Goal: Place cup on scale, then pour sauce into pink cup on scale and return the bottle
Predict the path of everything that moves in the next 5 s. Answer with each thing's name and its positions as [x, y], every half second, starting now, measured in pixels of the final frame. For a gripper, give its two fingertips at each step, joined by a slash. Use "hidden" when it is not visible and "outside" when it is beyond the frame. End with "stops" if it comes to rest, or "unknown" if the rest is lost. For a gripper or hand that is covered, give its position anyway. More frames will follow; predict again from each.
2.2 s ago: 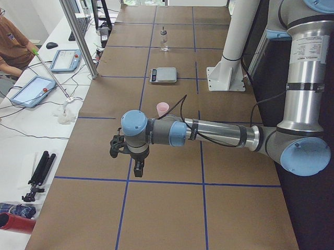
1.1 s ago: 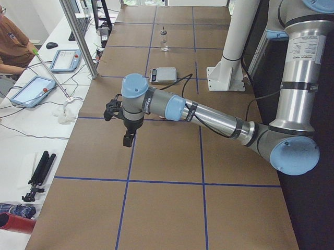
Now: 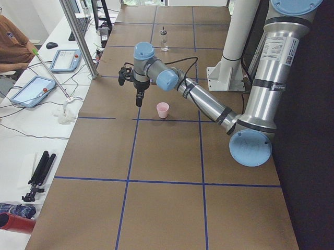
pink cup: [163, 110] [163, 110] [163, 110] [163, 110] [162, 110] [162, 110] [162, 102] [161, 92] [160, 84] [159, 76] [159, 69]
robot's left gripper: [139, 106]/[141, 93] [154, 110]/[153, 98] [160, 114]/[158, 103] [162, 118]/[160, 107] [164, 119]/[162, 108] [165, 118]/[164, 110] [164, 112]/[164, 112] [162, 95]/[162, 95] [160, 85]/[160, 85] [162, 77]/[162, 77] [160, 72]/[160, 72]
robot's right gripper: [163, 3]/outside [163, 4]/[164, 0] [163, 4]/outside [163, 3]/outside [162, 3]/outside [162, 3]/outside [162, 3]/outside [163, 1]/outside outside [171, 1]/outside [170, 13]/[171, 10]

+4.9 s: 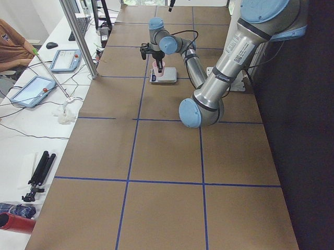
robot's left gripper: [160, 73]/[160, 73] [161, 70]/[161, 69] [162, 68]/[161, 68] [164, 70]/[164, 70] [167, 72]/[166, 70] [165, 74]/[163, 67] [159, 73]/[158, 64] [153, 78]/[153, 68] [149, 85]/[151, 76] [146, 88]/[148, 78] [145, 88]/[148, 78]
robot's right gripper: [170, 11]/[171, 8] [171, 23]/[172, 18] [172, 27]/[172, 23] [171, 29]/[172, 25] [171, 29]/[172, 25] [171, 31]/[171, 26] [169, 37]/[170, 32] [168, 40]/[169, 35] [168, 42]/[168, 37] [167, 45]/[167, 39] [165, 45]/[166, 39]

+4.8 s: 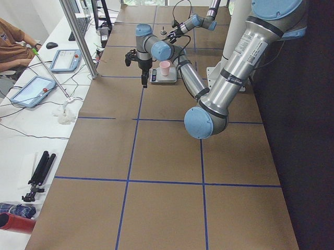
clear glass sauce bottle: [164, 41] [164, 41] [163, 40] [162, 37] [160, 34] [159, 32] [158, 32] [158, 33] [159, 36] [160, 38] [161, 41]
robot's left gripper: [146, 88]/[148, 78] [145, 88]/[148, 79] [145, 89]/[148, 79] [146, 89]/[148, 79] [146, 88]/[148, 78] [145, 88]/[147, 78] [139, 90]/[143, 80] [128, 104]/[136, 94] [119, 121]/[130, 111] [111, 144]/[124, 131] [111, 165]/[123, 150]
robot's right gripper: [166, 45]/[166, 40] [164, 45]/[164, 39] [162, 46]/[162, 40] [161, 45]/[161, 41] [158, 42]/[158, 38] [156, 37]/[155, 33] [153, 36]/[152, 30] [155, 40]/[153, 33] [156, 40]/[154, 32] [158, 43]/[156, 34] [159, 46]/[158, 38]

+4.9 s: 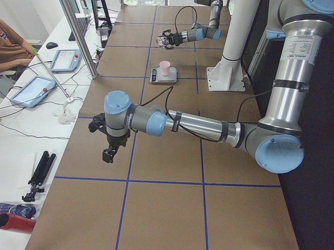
robot's left gripper: [111, 161]/[123, 146] [114, 181]/[126, 165] [115, 184]/[127, 168] [115, 184]/[126, 168] [115, 184]/[126, 168] [115, 184]/[126, 168] [115, 184]/[126, 168] stops

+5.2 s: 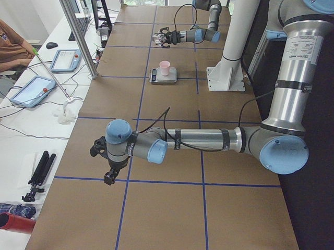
clear glass sauce bottle: [159, 39] [160, 36] [160, 33] [161, 31] [161, 34] [160, 36] [160, 37] stops
robot's left gripper: [113, 182]/[124, 166] [111, 181]/[123, 165] [110, 180]/[122, 164] [110, 178]/[122, 163] [110, 178]/[122, 162] [109, 178]/[122, 162] [109, 178]/[122, 162] [109, 178]/[122, 162] [109, 178]/[121, 162] [107, 177]/[120, 162] [106, 177]/[119, 161]
robot's right gripper: [155, 43]/[154, 34] [156, 37]/[155, 29] [158, 38]/[158, 33] [157, 36]/[158, 31] [156, 39]/[158, 36] [157, 41]/[158, 37] [158, 43]/[159, 39] stops

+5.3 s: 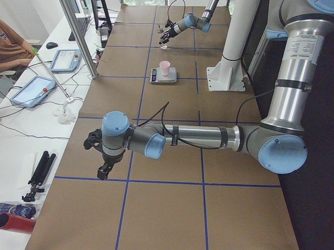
robot's left gripper: [106, 177]/[118, 161] [105, 177]/[118, 161] [105, 177]/[118, 161] [105, 176]/[117, 161] [104, 176]/[117, 160] [103, 175]/[116, 159] [103, 174]/[116, 158] [104, 173]/[116, 158] [112, 180]/[123, 163] [126, 192]/[134, 174] [130, 194]/[137, 175]
robot's right gripper: [160, 44]/[161, 40] [160, 44]/[162, 38] [165, 42]/[166, 36] [170, 44]/[170, 38] [176, 42]/[176, 36] [180, 32]/[180, 25] [175, 18]/[174, 10] [168, 8]/[166, 2] [169, 5]/[167, 1] [172, 8]/[170, 4] [171, 7]/[170, 4]

